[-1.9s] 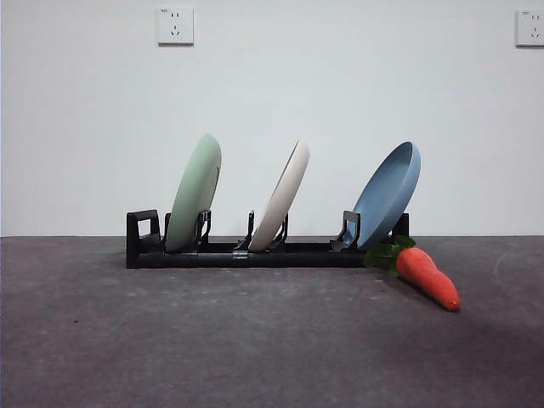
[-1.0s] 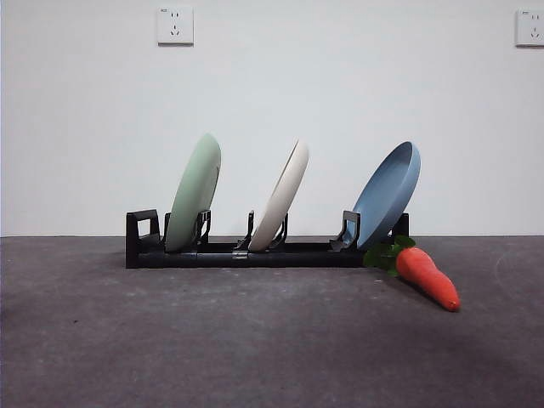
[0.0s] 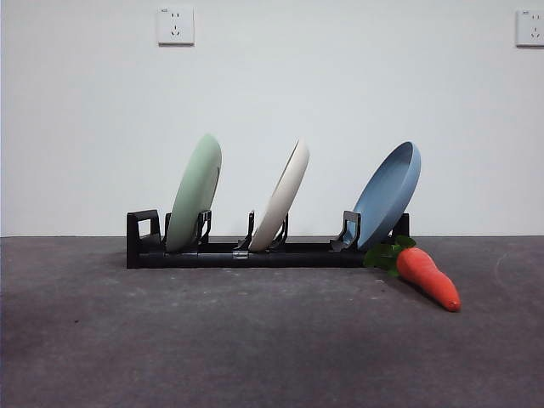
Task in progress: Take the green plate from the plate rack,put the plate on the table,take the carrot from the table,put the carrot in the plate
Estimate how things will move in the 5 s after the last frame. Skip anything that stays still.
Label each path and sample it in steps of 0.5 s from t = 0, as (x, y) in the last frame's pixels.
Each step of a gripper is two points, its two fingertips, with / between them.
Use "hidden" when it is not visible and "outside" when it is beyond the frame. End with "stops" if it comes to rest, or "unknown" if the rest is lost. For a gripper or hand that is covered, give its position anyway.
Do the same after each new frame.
green plate: (194, 192) (194, 192) (194, 192) (194, 192) (194, 193) (195, 178) (174, 67) (209, 85) (247, 245) (256, 290) (257, 292)
left gripper: outside outside (144, 99)/(190, 66) (175, 143)/(221, 125) (200, 167)/(225, 166) (195, 149)/(212, 153) (177, 24)/(192, 27) (228, 64)/(238, 70) (255, 237)/(260, 255) (262, 280)/(267, 310) (272, 168)/(286, 182)

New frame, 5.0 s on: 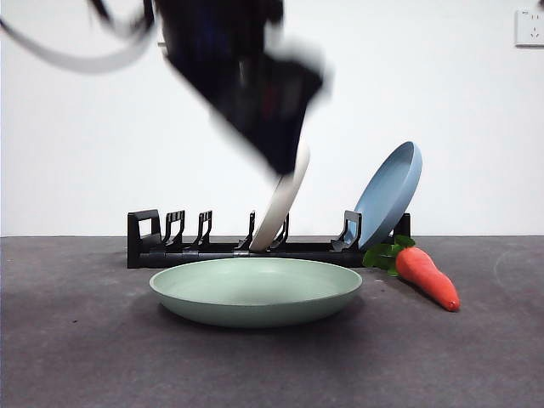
orange carrot with green leaves: (416, 272) (416, 272) (415, 269) (413, 255) (297, 240) (250, 265) (244, 275) stops
right gripper: outside (432, 148)/(506, 181) (395, 263)/(463, 263) (403, 265)/(439, 258) (291, 254)/(321, 248) (241, 282)/(287, 273) (250, 149)/(324, 175) outside outside outside outside

